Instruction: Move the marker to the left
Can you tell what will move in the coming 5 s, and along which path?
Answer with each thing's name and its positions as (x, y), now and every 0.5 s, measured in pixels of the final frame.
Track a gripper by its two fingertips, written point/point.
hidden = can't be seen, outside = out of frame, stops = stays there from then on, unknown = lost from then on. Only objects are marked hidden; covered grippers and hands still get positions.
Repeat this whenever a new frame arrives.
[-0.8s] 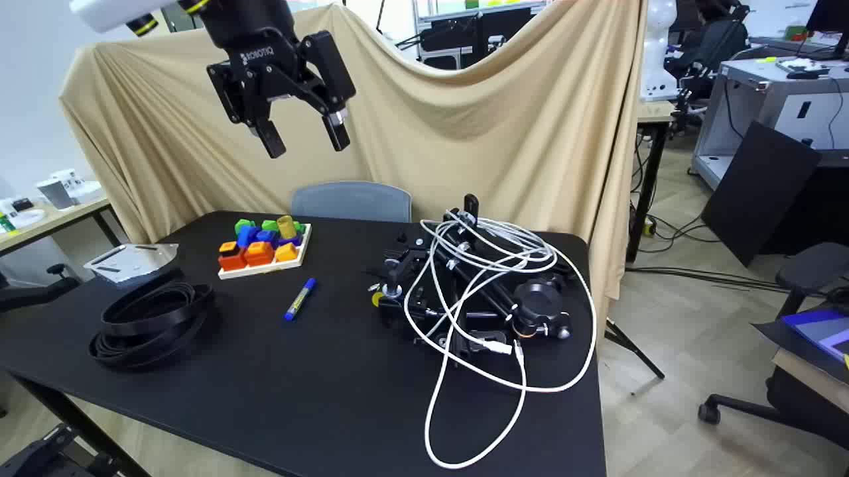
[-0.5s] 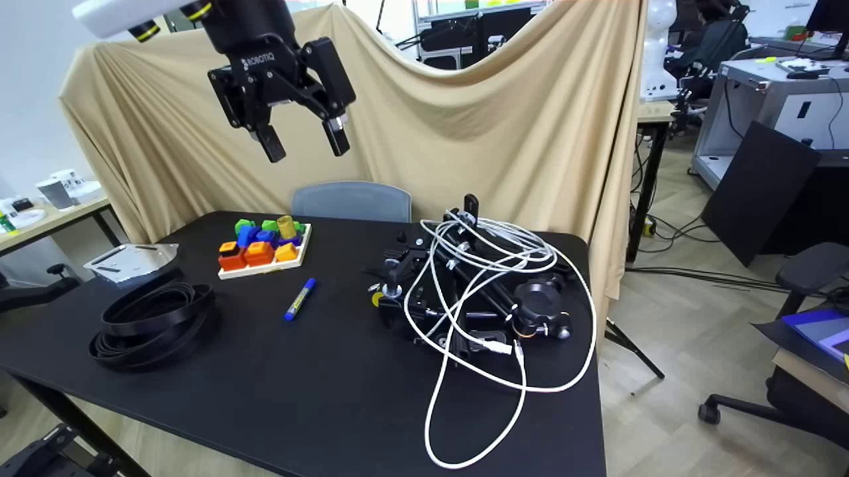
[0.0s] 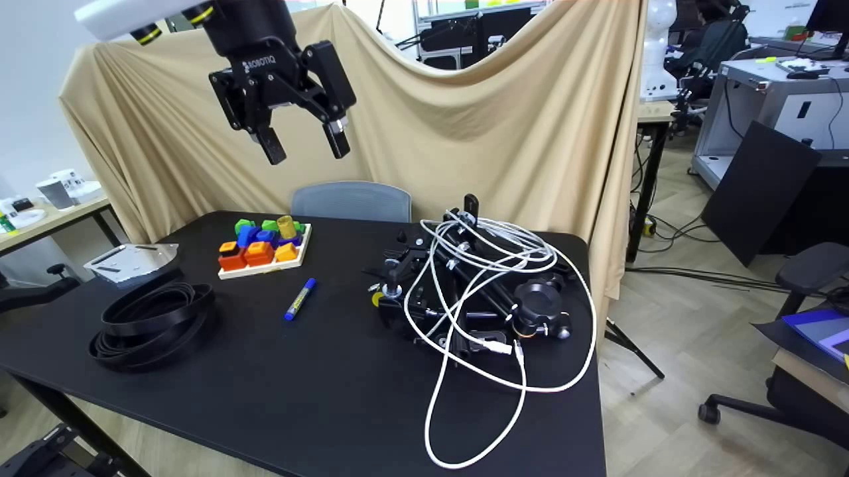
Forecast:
gripper: (342, 155)/(283, 162) (341, 156)/(283, 163) (343, 162)/(285, 169) (321, 173)/(267, 181) (278, 204)/(228, 210) (274, 215)/(225, 221) (287, 238)/(245, 241) (298, 258)/(264, 258) (309, 279)/(278, 275) (304, 293)/(281, 288) (304, 303)/(296, 301)

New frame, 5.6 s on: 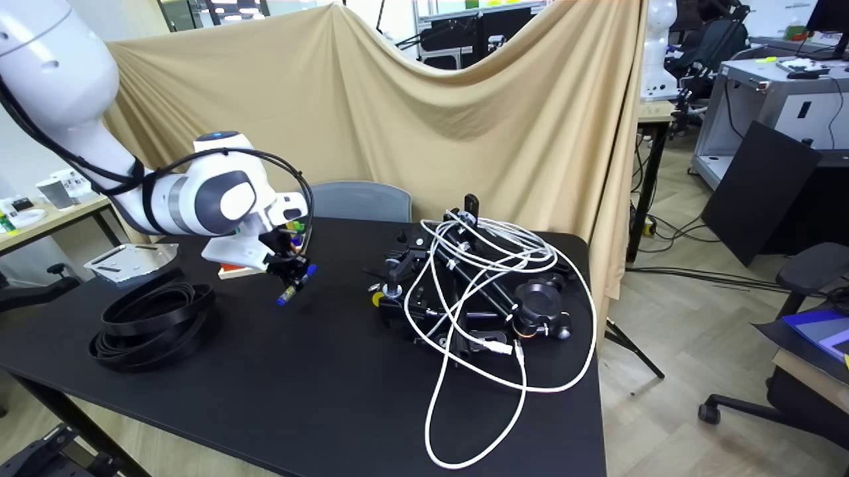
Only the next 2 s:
blue and yellow marker: (297, 285) (264, 274) (245, 288) (248, 302) (255, 306)
gripper: (300, 289)/(293, 287) (267, 276)/(260, 275) (249, 290)/(241, 288) (252, 305)/(243, 303) (262, 306)/(236, 301)

